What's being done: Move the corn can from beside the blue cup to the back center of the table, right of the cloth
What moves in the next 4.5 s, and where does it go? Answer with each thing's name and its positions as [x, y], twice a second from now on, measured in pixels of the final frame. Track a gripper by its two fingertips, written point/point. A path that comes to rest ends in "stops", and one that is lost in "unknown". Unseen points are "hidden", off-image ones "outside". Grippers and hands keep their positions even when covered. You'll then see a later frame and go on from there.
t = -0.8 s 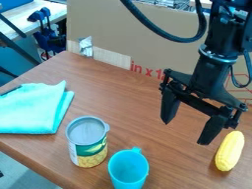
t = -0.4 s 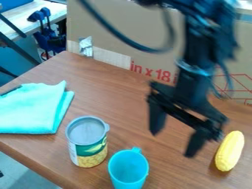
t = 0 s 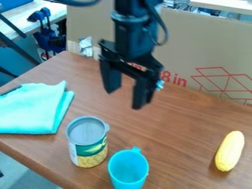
green and yellow corn can: [87, 142] [87, 142] [87, 142] [87, 142] [91, 136] [111, 120] [131, 104] [138, 98] [137, 99] [135, 99]
black robot gripper: [109, 93]/[136, 109] [79, 111]/[103, 127] [73, 133]/[98, 148] [76, 140]/[100, 152] [81, 131]/[105, 142] [104, 114]/[125, 123] [126, 98]/[145, 104] [126, 84]/[147, 92] [111, 73]/[138, 85] [99, 64]/[130, 79]

